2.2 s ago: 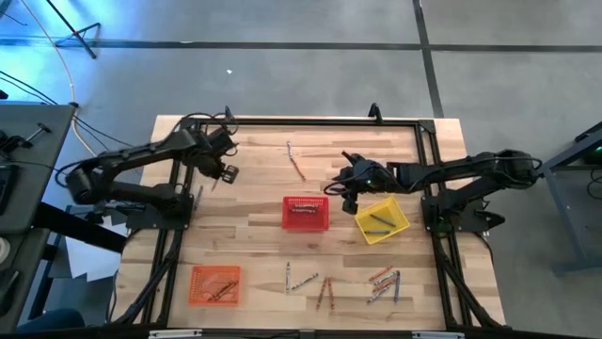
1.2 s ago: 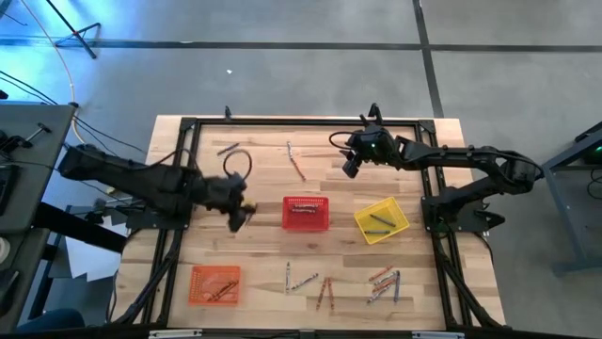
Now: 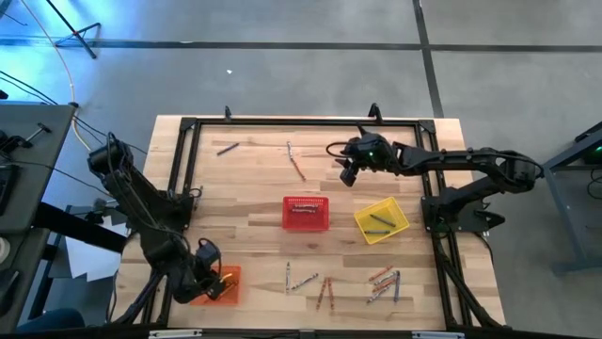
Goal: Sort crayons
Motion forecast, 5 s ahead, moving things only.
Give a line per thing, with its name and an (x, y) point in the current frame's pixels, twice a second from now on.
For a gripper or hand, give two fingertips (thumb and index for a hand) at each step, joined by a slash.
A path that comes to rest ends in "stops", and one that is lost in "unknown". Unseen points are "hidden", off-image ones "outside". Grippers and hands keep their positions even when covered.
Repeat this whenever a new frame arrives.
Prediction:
dark blue crayon: (228, 149) (228, 149) (228, 149) (228, 149) (228, 149) (228, 149) (228, 149) (228, 149) (228, 150) (231, 153) (244, 154)
robot's left gripper: (217, 285)/(217, 285) (209, 282)/(213, 284) (221, 279)/(225, 283) (251, 232)/(255, 236) (246, 173)/(250, 177) (226, 151)/(231, 154) (224, 151)/(228, 154) (225, 146)/(229, 149) (223, 153)/(228, 156) (226, 155)/(226, 156) (246, 151)/(246, 151)

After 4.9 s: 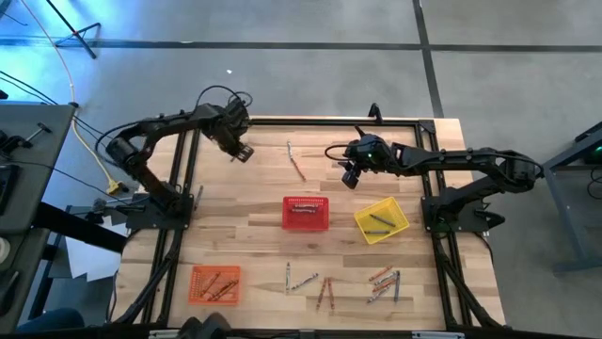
dark blue crayon: (238, 153) (267, 161) (296, 169) (312, 173) (314, 173) (313, 171) hidden hidden hidden hidden hidden
robot's left gripper: (238, 154)/(238, 154) (291, 144)/(291, 144) (299, 168)/(299, 168) (313, 176)/(313, 176) (315, 172)/(315, 172) (314, 171)/(315, 173) (309, 172)/(313, 180) (308, 173)/(312, 180) (308, 173)/(312, 181) (306, 175)/(309, 182) (284, 172)/(288, 179)
robot's right gripper: (338, 162)/(342, 155) (320, 157)/(322, 149) (312, 174)/(313, 164) (312, 176)/(313, 167) (312, 172)/(312, 169) (313, 167)/(313, 166) (349, 170)/(349, 170) (369, 196)/(369, 196) (380, 217)/(381, 217) (380, 219)/(382, 215) (364, 205)/(366, 199)

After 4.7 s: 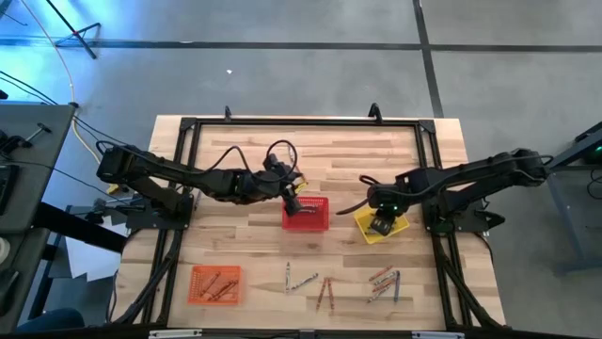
robot's left gripper: (303, 174)/(307, 181) (272, 167)/(277, 173) (269, 160)/(274, 166) (242, 160)/(247, 166) (219, 158)/(224, 163) (217, 155)/(222, 161) (217, 155)/(221, 161) (216, 155)/(221, 161) (216, 155)/(221, 161) (236, 152)/(241, 158) (288, 162)/(293, 168)
robot's right gripper: (379, 219)/(382, 214) (353, 184)/(356, 178) (322, 169)/(323, 163) (303, 168)/(304, 163) (301, 172)/(304, 167) (300, 171)/(303, 166) (299, 173)/(302, 169) (301, 174)/(304, 170) (314, 173)/(314, 173) (325, 146)/(325, 146) (335, 156)/(335, 156)

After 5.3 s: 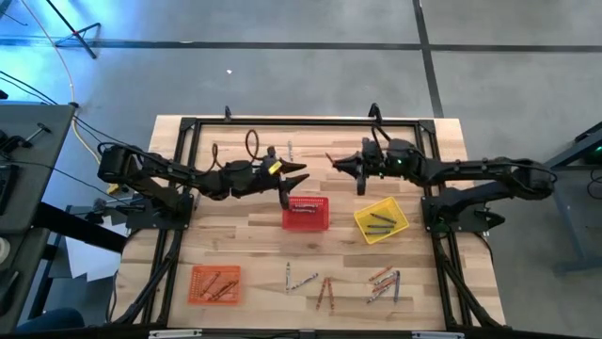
orange crayon: (333, 162) (330, 175) (327, 187) (328, 187) (330, 185) (277, 223) (211, 270) hidden (216, 283) stops
robot's left gripper: (307, 167)/(309, 175) (312, 177)/(314, 185) (329, 176)/(333, 188) (333, 182)/(334, 185) (333, 183)/(333, 183) (284, 206)/(284, 206) (222, 254)/(223, 254) (211, 270)/(212, 271) (214, 277)/(216, 278) (222, 278)/(226, 281) (265, 217)/(268, 221)
robot's right gripper: (333, 163)/(333, 163) (327, 178)/(327, 178) (327, 187)/(327, 187) (327, 188)/(327, 188) (329, 192)/(330, 187) (345, 195)/(346, 187) (343, 191)/(344, 184) (342, 191)/(343, 183) (342, 191)/(343, 183) (342, 186)/(344, 179) (322, 173)/(325, 166)

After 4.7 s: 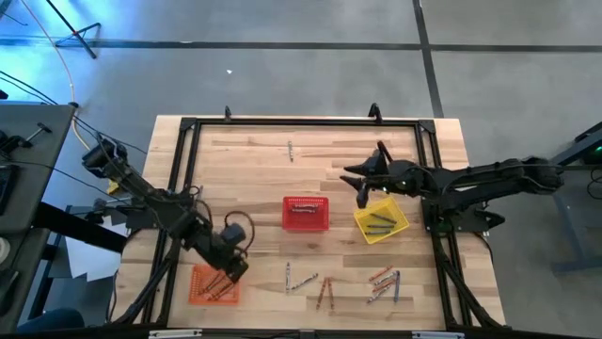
robot's left gripper: (241, 267)/(244, 270) (262, 182)/(266, 186) (248, 156)/(253, 160) (229, 141)/(235, 144) (222, 137)/(228, 141) (218, 135)/(224, 138) (213, 132)/(219, 136) (214, 136)/(219, 140) (218, 145)/(222, 149) stops
robot's right gripper: (340, 175)/(343, 168) (308, 174)/(311, 166) (291, 152)/(296, 147) (286, 151)/(292, 147) (285, 145)/(291, 141) (285, 151)/(292, 148) (285, 145)/(290, 143) (299, 157)/(302, 152) (305, 142)/(303, 136) (296, 137)/(290, 135) (294, 138)/(288, 137)

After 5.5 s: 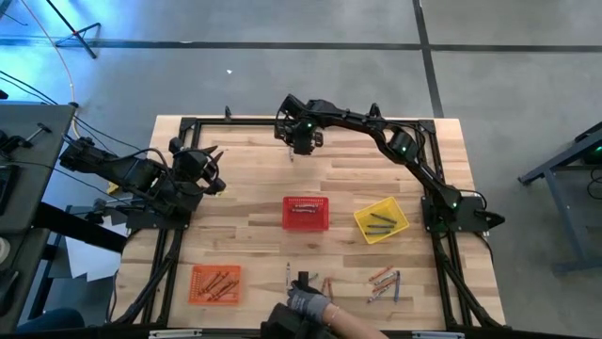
gloved human hand: (289, 296)/(293, 282) (291, 294)/(296, 279) (292, 291)/(299, 276) (293, 290)/(300, 275) (293, 289)/(298, 275) (291, 288)/(296, 274) (289, 287)/(293, 273) (283, 292)/(286, 278) (281, 293)/(284, 280) stops
robot's left gripper: (218, 146)/(223, 151) (218, 146)/(223, 151) (218, 146)/(223, 150) (216, 142)/(221, 146) (214, 138)/(219, 142) (212, 135)/(217, 138) stops

